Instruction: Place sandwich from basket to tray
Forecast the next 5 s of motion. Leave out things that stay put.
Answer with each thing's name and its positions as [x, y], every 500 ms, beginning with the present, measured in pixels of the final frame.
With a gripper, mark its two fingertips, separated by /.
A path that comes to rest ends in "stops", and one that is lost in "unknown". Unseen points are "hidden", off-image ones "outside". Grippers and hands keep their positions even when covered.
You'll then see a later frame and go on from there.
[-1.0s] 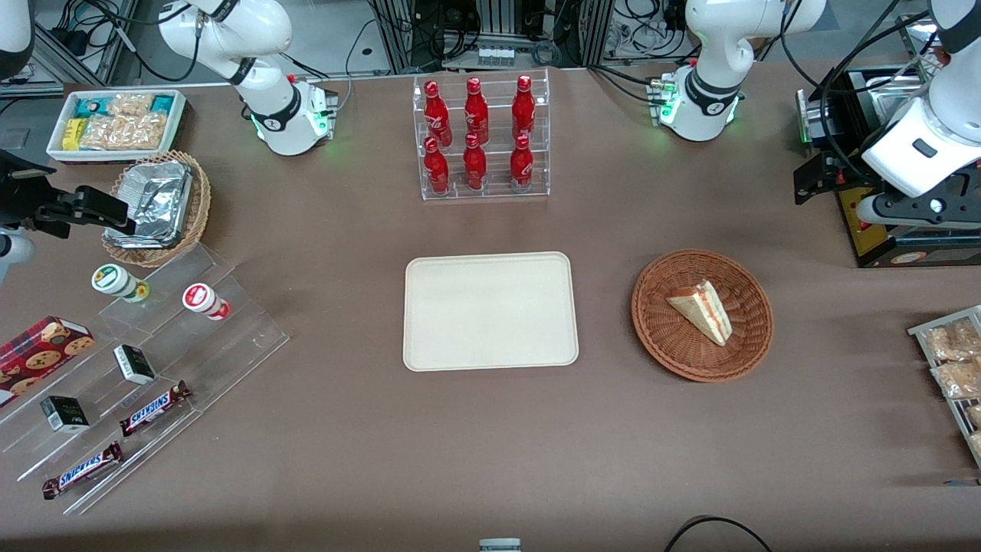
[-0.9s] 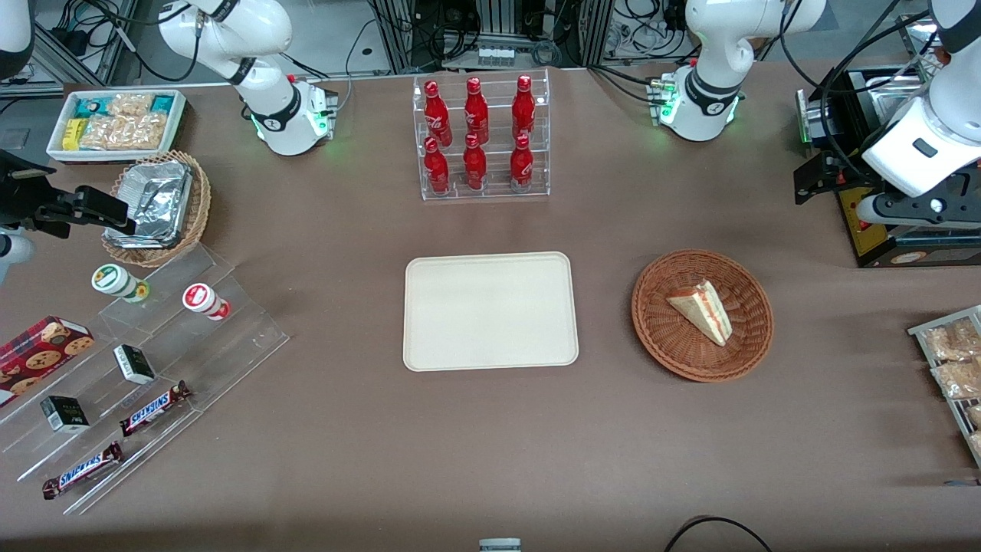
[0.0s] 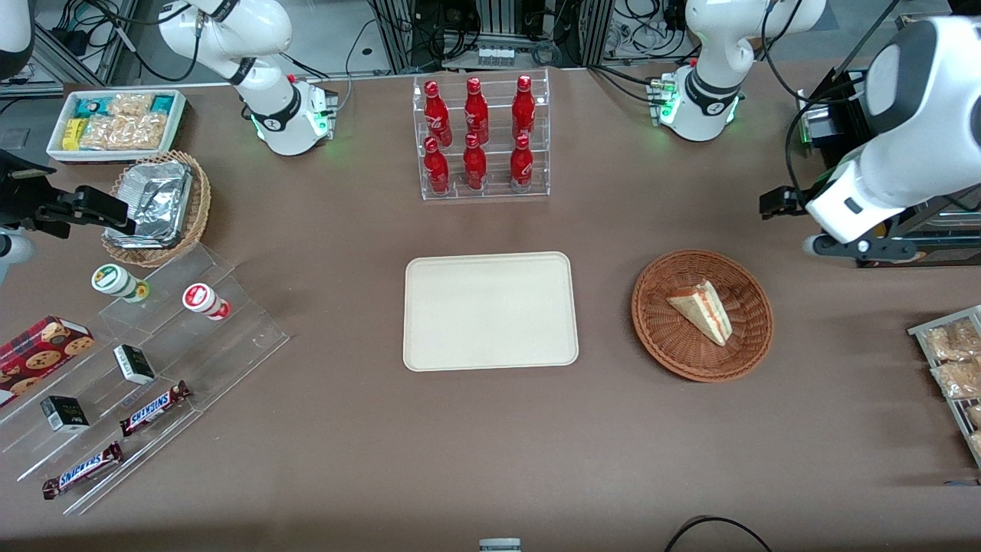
triangular sandwich: [702, 311] [702, 311] [702, 311] [702, 311] [702, 312] [702, 314] [702, 316] [692, 317] [657, 317] [621, 316] [576, 316]
gripper: [767, 213]/[822, 216] [747, 218]/[797, 216] [733, 250]/[775, 234] [710, 291]/[740, 265] [695, 304]/[723, 276] [687, 313]/[710, 282] [685, 311]/[703, 287] [694, 307]/[701, 299] [677, 299]/[682, 294] [620, 289]/[626, 285] [568, 288]/[574, 285]

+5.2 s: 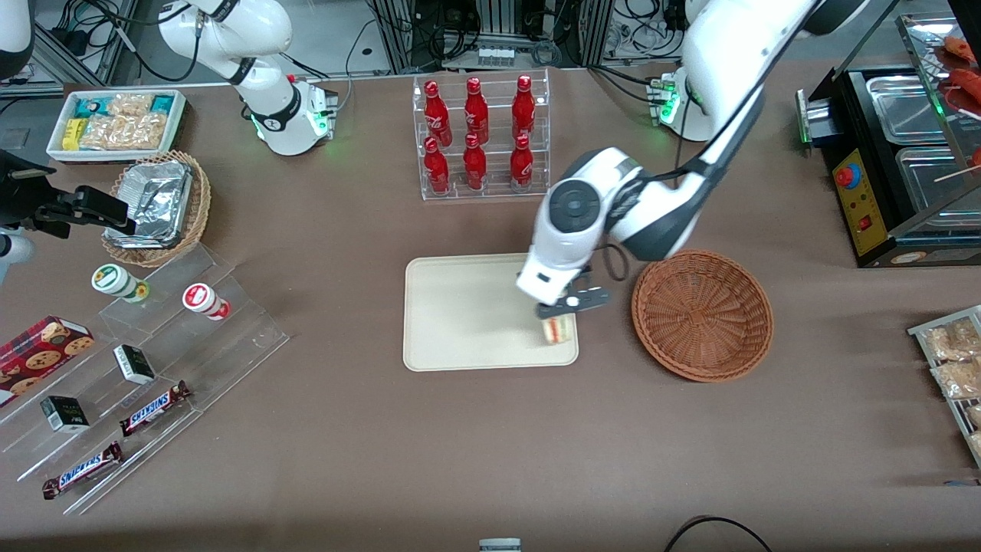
triangular sandwich: [553, 316] [511, 316] [486, 316] stops
gripper: [545, 287]/[552, 285] [506, 292]/[513, 291] [482, 294]/[488, 293] [474, 293]/[480, 292] [468, 297]/[492, 293] [456, 299]/[499, 292] [479, 307]/[525, 296] [543, 311]/[590, 298] [600, 305]/[651, 296] [656, 278]/[710, 276] [722, 239]/[780, 244]

